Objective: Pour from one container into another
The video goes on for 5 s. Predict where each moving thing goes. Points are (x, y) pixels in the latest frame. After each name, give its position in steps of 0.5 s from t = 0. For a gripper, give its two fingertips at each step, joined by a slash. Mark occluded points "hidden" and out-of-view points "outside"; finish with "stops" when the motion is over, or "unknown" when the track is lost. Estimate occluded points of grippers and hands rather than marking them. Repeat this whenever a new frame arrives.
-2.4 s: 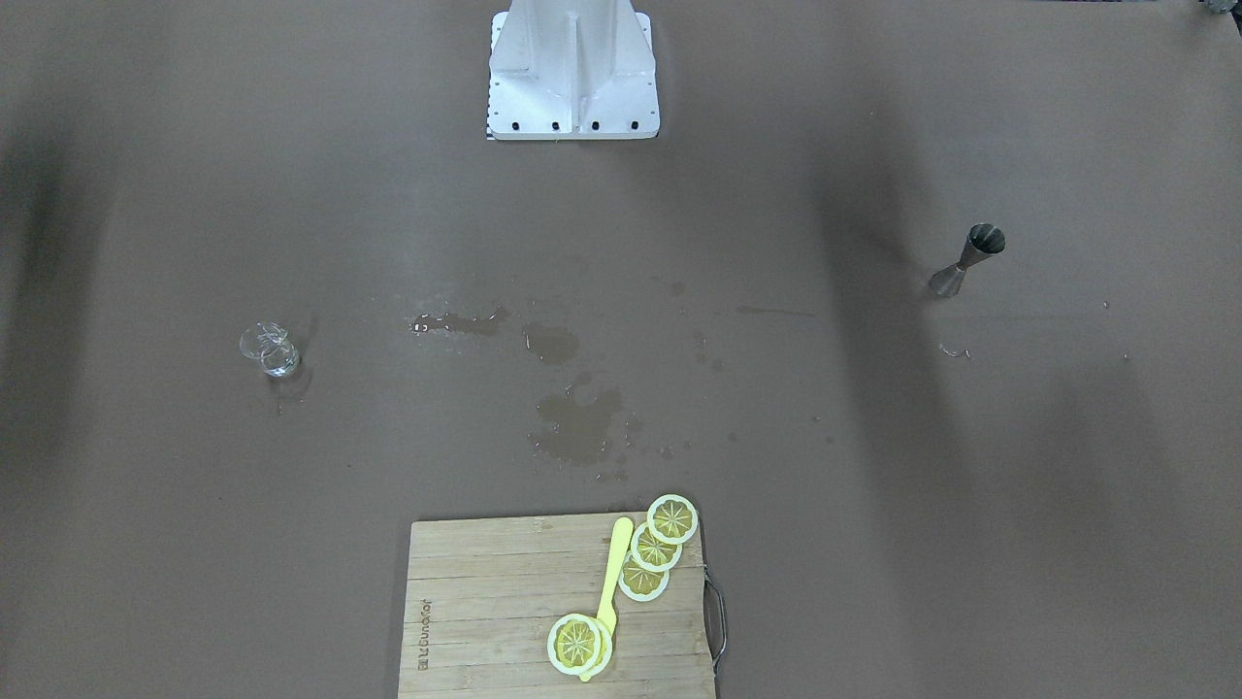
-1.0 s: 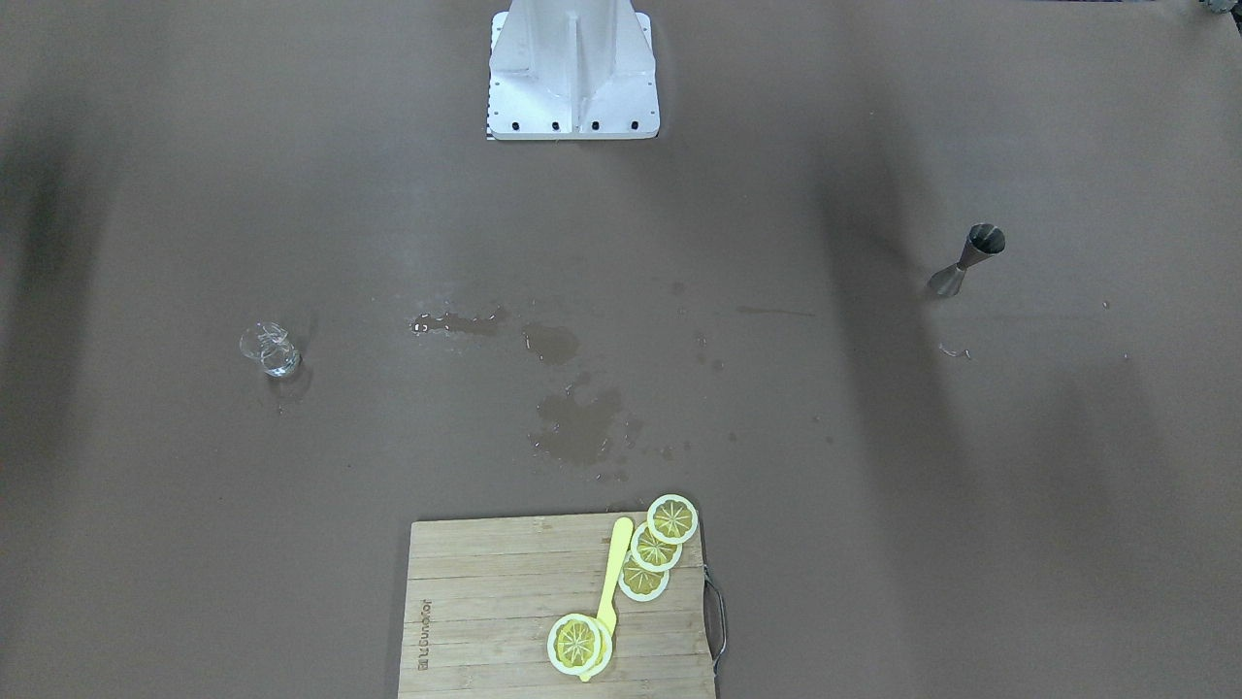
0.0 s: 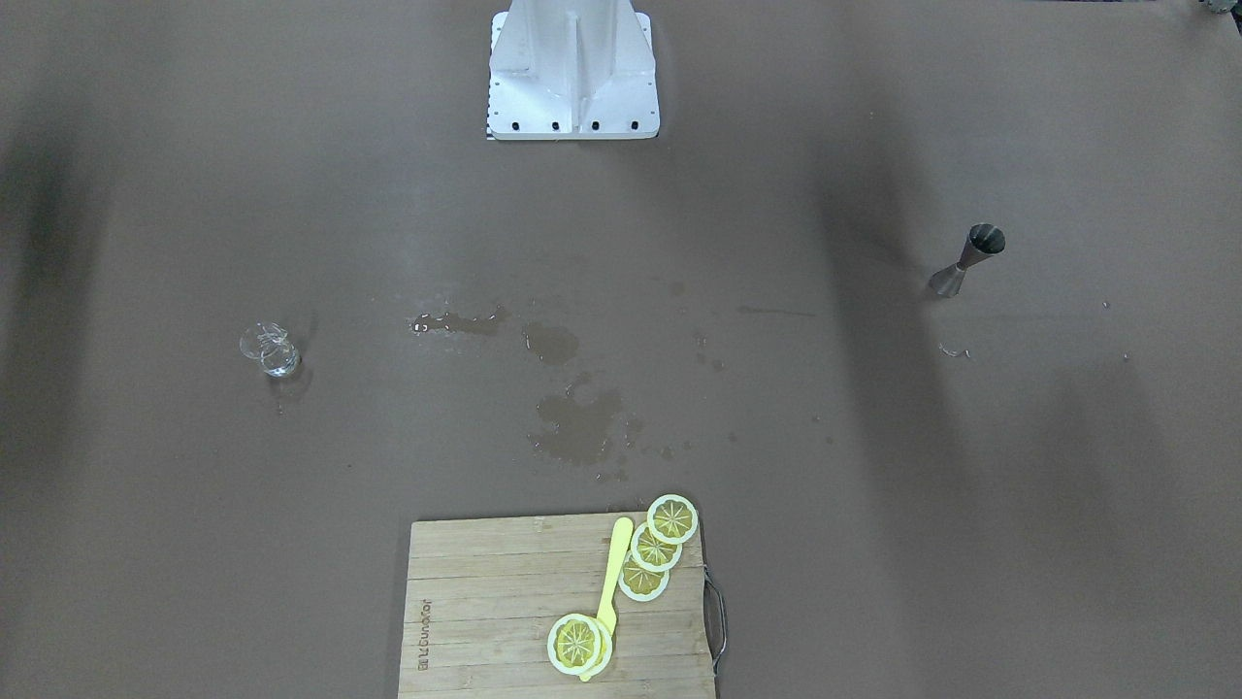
robot's right gripper: outside outside outside outside outside outside outside outside outside (92, 349)/(25, 424) (185, 297)/(145, 372)

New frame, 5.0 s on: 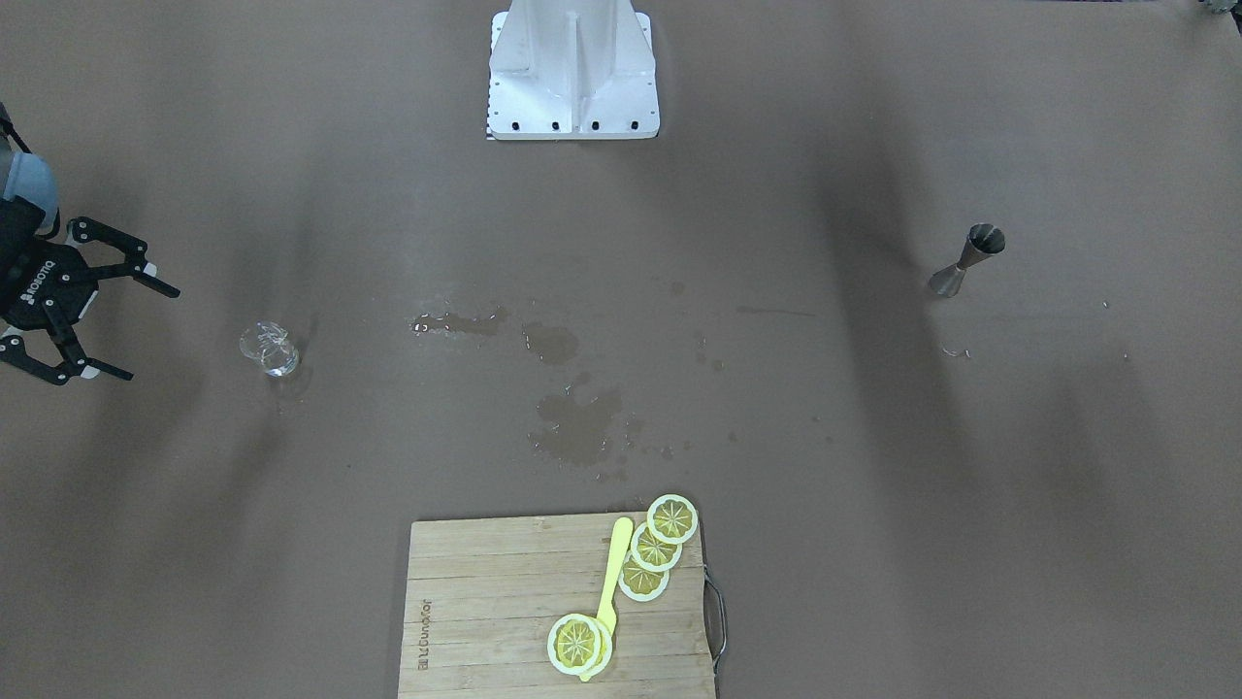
robot's left gripper: outside outside outside outside outside (1197, 240)/(1116, 215) (1085, 206)/(1014, 180) (1069, 179)/(1000, 149) (1064, 174)/(997, 144) (1066, 168)/(1003, 135) (1082, 183)/(1018, 157)
robot's right gripper: (185, 298)/(144, 374) (192, 268)/(165, 340) (214, 279)/(193, 346) (227, 290)/(213, 352) (237, 296)/(228, 357) (253, 320)/(244, 382) (265, 323)/(258, 386) (271, 320)/(265, 382) (277, 318)/(272, 378) (283, 321)/(280, 373) (281, 335)/(278, 368)

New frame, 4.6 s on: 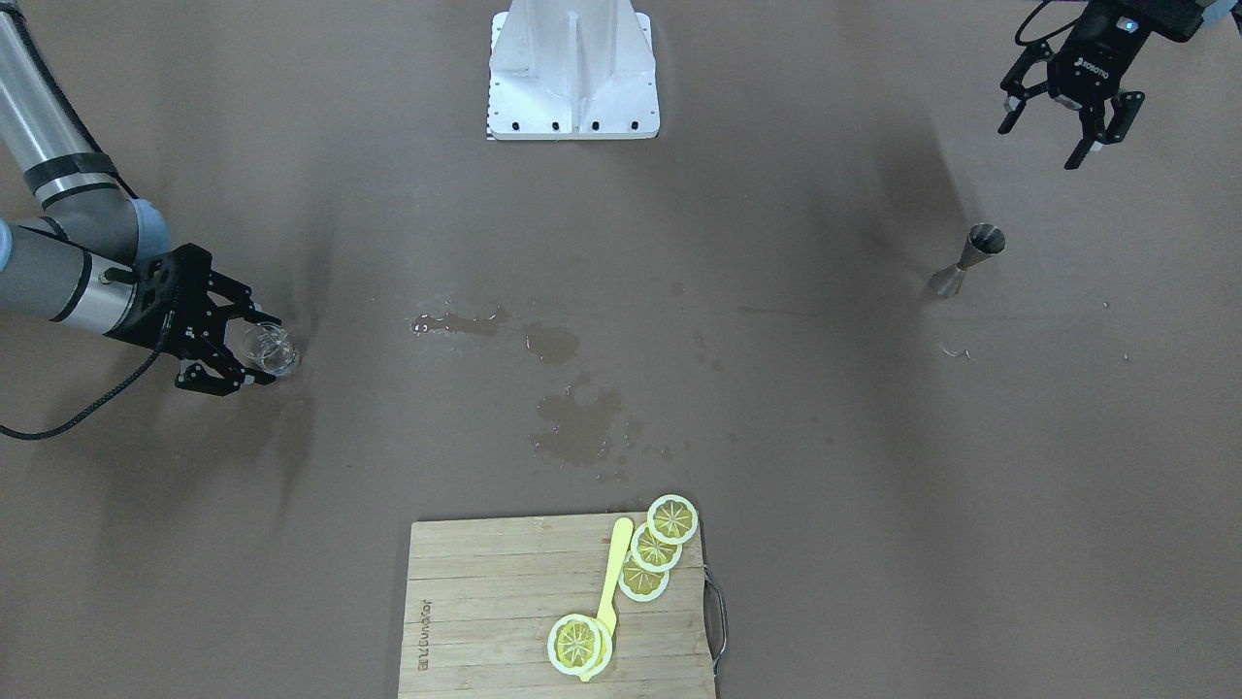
small clear glass measuring cup: (270, 349) (246, 360) (223, 371) (198, 379) (182, 374) (192, 344) (202, 314) (214, 290) (227, 274) (229, 266) (230, 258)
robot's left gripper: (1067, 169)/(1005, 136) (1084, 185)/(1019, 159) (1065, 187)/(1002, 162) (1050, 196)/(987, 173) (1030, 201)/(970, 182) (992, 206)/(945, 192) (984, 200)/(935, 189) (975, 209)/(923, 201) (974, 235)/(922, 234) (989, 257)/(942, 260) (1001, 268)/(957, 274)
robot's right gripper: (284, 322)/(280, 372) (280, 336)/(277, 368) (262, 346)/(256, 380) (214, 365)/(203, 401) (209, 366)/(196, 402) (229, 344)/(216, 383) (236, 303)/(221, 342) (237, 270)/(221, 309) (253, 260)/(238, 299) (260, 254)/(246, 293) (260, 243)/(245, 282)

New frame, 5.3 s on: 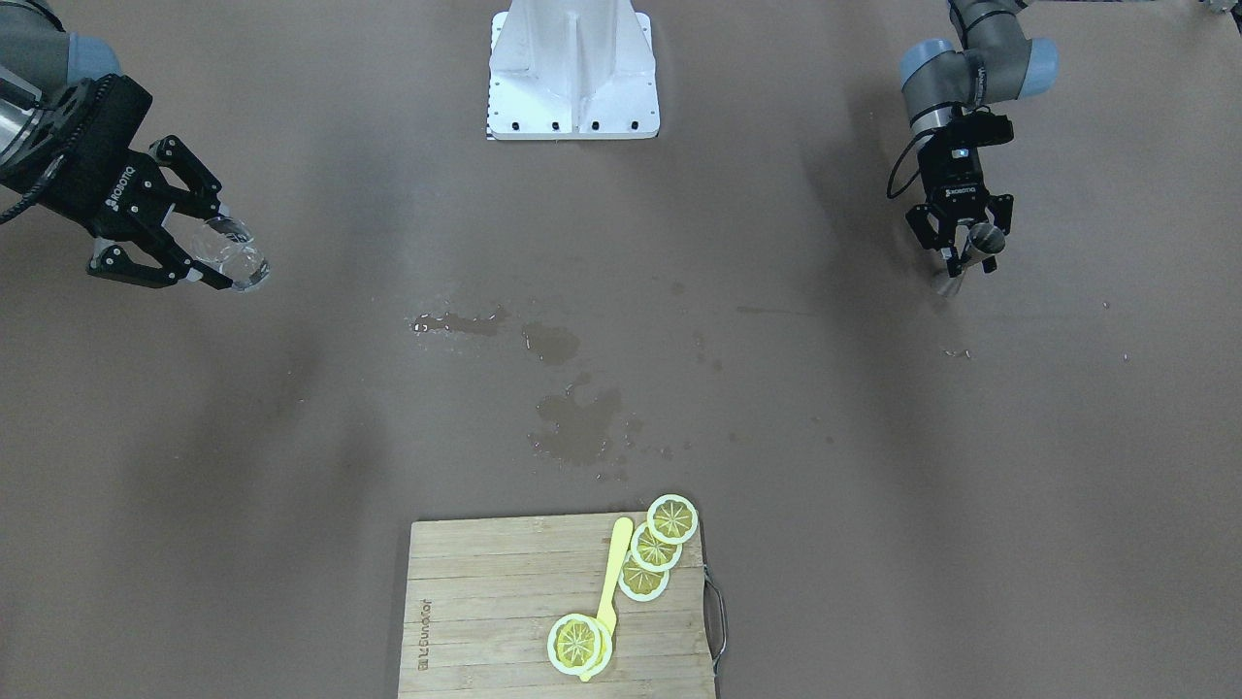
small clear glass measuring cup: (231, 254) (215, 249) (205, 235) (209, 202) (210, 190) (228, 192) (270, 210) (312, 227) (361, 249) (422, 284) (459, 295)
steel double-cone jigger: (966, 260) (947, 243) (902, 235) (793, 249) (714, 278) (660, 299) (629, 308) (598, 316) (577, 323) stops
robot's left gripper: (993, 271)/(954, 276) (961, 265)/(946, 266) (909, 251)/(893, 252) (801, 272)/(784, 272) (722, 295)/(704, 295) (668, 333)/(650, 333) (603, 334)/(584, 333) (589, 344)/(571, 342) (590, 352)/(571, 349) stops
robot's right gripper: (256, 242)/(240, 281) (239, 237)/(223, 277) (226, 227)/(208, 268) (235, 191)/(216, 232) (242, 173)/(224, 214) (244, 179)/(225, 220) (279, 200)/(261, 241) (313, 216)/(299, 258) (378, 236)/(368, 280) (429, 272)/(422, 317) (461, 290)/(459, 335)

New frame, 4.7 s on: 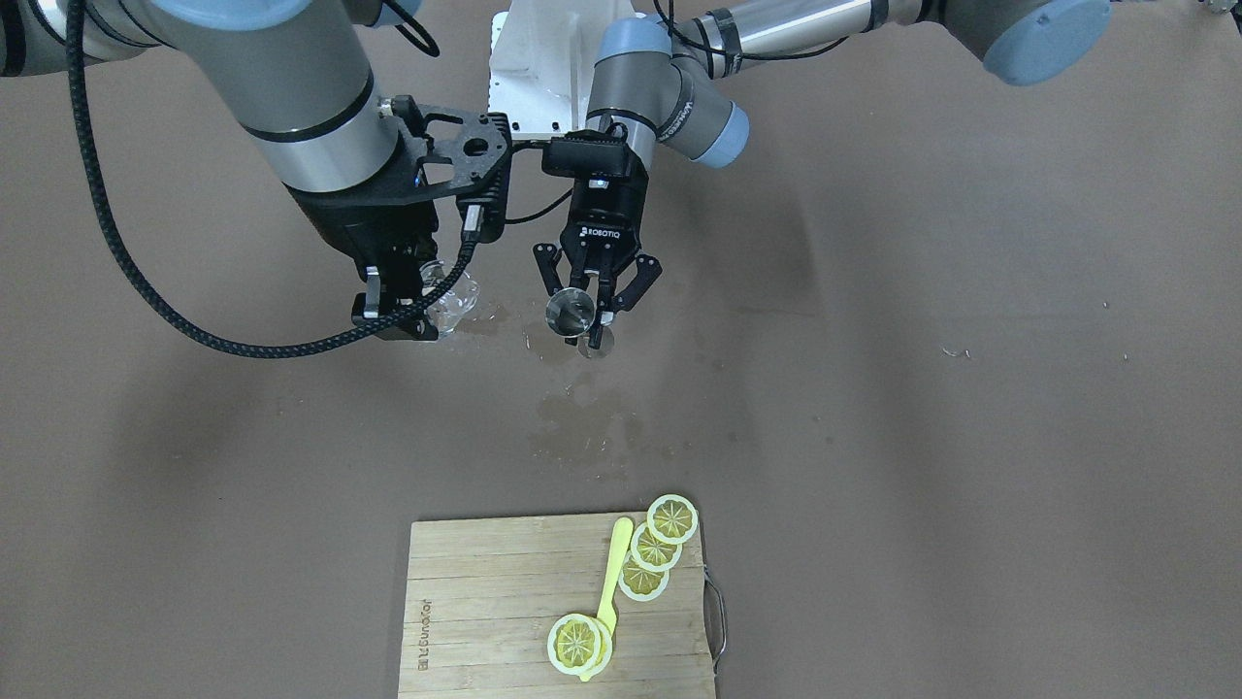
small clear glass measuring cup: (446, 297) (468, 294) (486, 295) (494, 306) (503, 318) (512, 327) (524, 320) (531, 313) stops
steel double-cone jigger: (580, 324) (585, 331) (588, 336) (590, 337) (591, 337) (592, 338) (595, 339) (600, 341) (606, 342) stops
robot's left gripper: (592, 352)/(574, 350) (594, 361)/(575, 357) (599, 367)/(580, 364) (599, 368)/(580, 364) (601, 368)/(582, 365) (604, 368)/(585, 364) (605, 368)/(586, 365) (609, 369)/(590, 366) stops
robot's right gripper: (443, 283)/(437, 328) (469, 287)/(469, 332) (475, 272)/(478, 318) (498, 281)/(500, 328) (509, 301)/(511, 349) (506, 294)/(509, 343) (512, 285)/(515, 334) (525, 282)/(530, 331) stops

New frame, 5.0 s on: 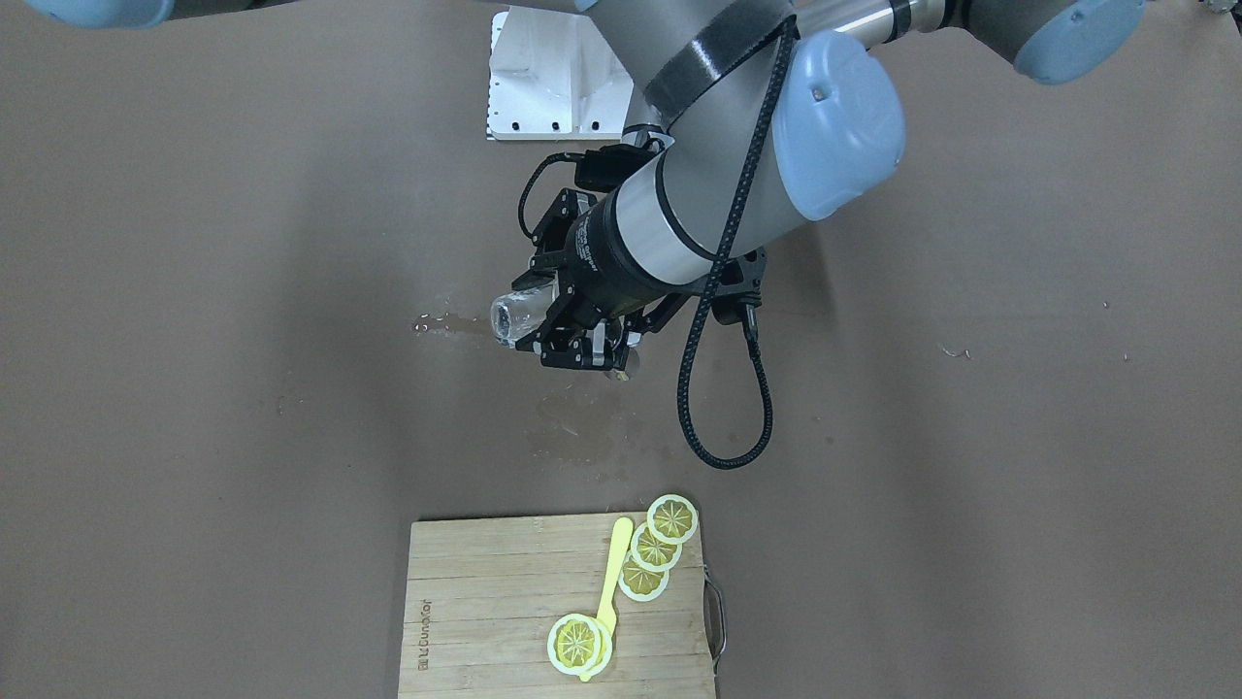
small clear glass measuring cup: (536, 311) (547, 309) (558, 307) (569, 305) (573, 309) (575, 314) (573, 336) (557, 362) (484, 358) (412, 354) (363, 351)
robot's right gripper: (526, 287)/(531, 336) (521, 295)/(526, 344) (535, 291)/(541, 340) (558, 282)/(564, 330) (556, 284)/(563, 332) (563, 282)/(571, 331) (562, 311)/(569, 362) (566, 335)/(571, 387) (531, 348)/(533, 402) (433, 355)/(428, 408) (356, 319)/(342, 367)

